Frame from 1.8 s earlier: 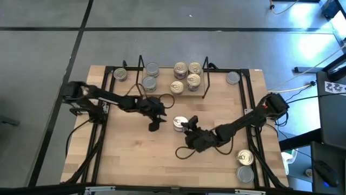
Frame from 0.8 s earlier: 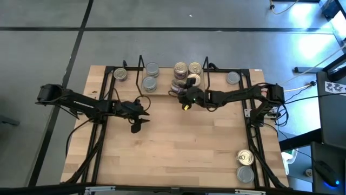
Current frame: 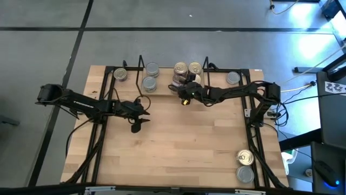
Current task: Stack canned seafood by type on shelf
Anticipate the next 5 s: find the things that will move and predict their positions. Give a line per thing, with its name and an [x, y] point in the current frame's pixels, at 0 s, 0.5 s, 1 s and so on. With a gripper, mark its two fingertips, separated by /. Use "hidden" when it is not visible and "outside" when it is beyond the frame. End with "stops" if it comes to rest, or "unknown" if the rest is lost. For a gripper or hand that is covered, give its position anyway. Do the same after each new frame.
robot's left gripper: [150, 115]/[150, 120] [150, 115]/[150, 120] [150, 115]/[150, 120] [150, 115]/[150, 120] [150, 115]/[150, 120] [150, 115]/[150, 120] [144, 107]/[145, 112] [130, 92]/[134, 96] [128, 90]/[132, 94] [123, 82]/[128, 84] [120, 79]/[125, 81]
robot's right gripper: [179, 87]/[180, 81] [179, 91]/[181, 79] [179, 92]/[181, 80] [174, 98]/[175, 86] [173, 92]/[175, 81] [178, 88]/[180, 79] [173, 111]/[174, 100] [179, 132]/[178, 120] stops

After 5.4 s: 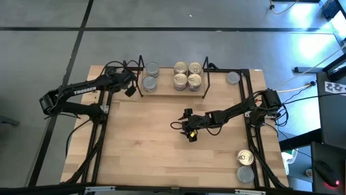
robot's left gripper: [124, 79]/[125, 80] [120, 75]/[120, 75] [122, 73]/[122, 73] [121, 75]/[121, 75] [122, 78]/[122, 78] [120, 70]/[120, 70] [122, 75]/[122, 75] [121, 73]/[121, 73] [119, 71]/[119, 71] [122, 75]/[122, 75] [123, 78]/[123, 78]

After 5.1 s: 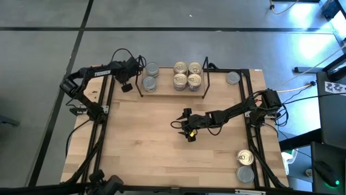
robot's left gripper: [123, 79]/[123, 79] [123, 86]/[123, 86] [121, 91]/[121, 91] [119, 83]/[119, 83] [120, 87]/[120, 87] [121, 88]/[121, 88] [122, 88]/[122, 88] [120, 96]/[120, 96] [133, 108]/[133, 108] [150, 117]/[150, 117] [162, 121]/[162, 121]

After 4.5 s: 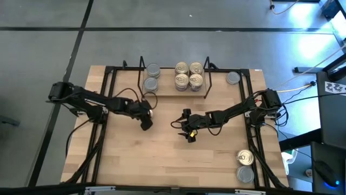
gold pull-tab can: [146, 113] hidden [155, 119] [155, 119] [152, 115] [150, 114] [150, 113] [155, 122] [159, 129] stops
robot's left gripper: [150, 117]/[150, 117] [162, 121]/[162, 121] [160, 115]/[161, 119] [158, 116]/[158, 122] [155, 113]/[155, 119] [156, 115]/[156, 120] [152, 110]/[153, 116] [155, 120]/[155, 125] [164, 127]/[164, 134] [156, 122]/[156, 129] [158, 124]/[158, 131]
robot's right gripper: [178, 133]/[176, 121] [183, 136]/[180, 124] [183, 137]/[181, 124] [171, 138]/[168, 125] [160, 133]/[157, 122] [160, 131]/[157, 121] [160, 135]/[157, 125] [162, 136]/[159, 125] [171, 138]/[166, 128] [167, 142]/[163, 131] [165, 142]/[161, 131]

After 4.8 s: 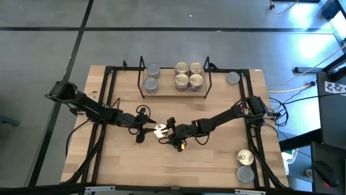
gold pull-tab can: [161, 132] [161, 130] [162, 129] [162, 131] [162, 133] [161, 133] [161, 131] [161, 129] [163, 127] [166, 116] [165, 93]
robot's right gripper: [165, 142]/[161, 131] [165, 143]/[161, 131] [165, 139]/[161, 128] [167, 138]/[163, 128] [167, 141]/[163, 130] [166, 141]/[162, 131] [166, 137]/[162, 127] [163, 133]/[161, 126] [164, 134]/[162, 129] [167, 126]/[166, 120] [164, 97]/[164, 91]

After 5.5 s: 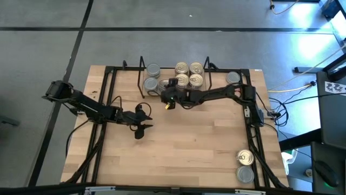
gold pull-tab can: [165, 87] [166, 88] [167, 88] [166, 86] [166, 83] [166, 81] [169, 78] [170, 75] [168, 73] stops
robot's left gripper: [153, 120]/[153, 126] [153, 120]/[154, 126] [159, 118]/[159, 124] [168, 107]/[169, 113] [168, 94]/[170, 100] [168, 86]/[170, 92] [167, 88]/[169, 93] [169, 84]/[170, 90] [169, 79]/[170, 84] [175, 93]/[175, 100] [176, 126]/[175, 133]
robot's right gripper: [164, 92]/[165, 86] [165, 95]/[165, 87] [174, 121]/[172, 111] [193, 132]/[194, 125] [196, 132]/[196, 126] [195, 132]/[196, 125] [195, 131]/[196, 125] [195, 131]/[196, 125] [195, 131]/[196, 125] [192, 131]/[193, 125] [214, 148]/[214, 141]

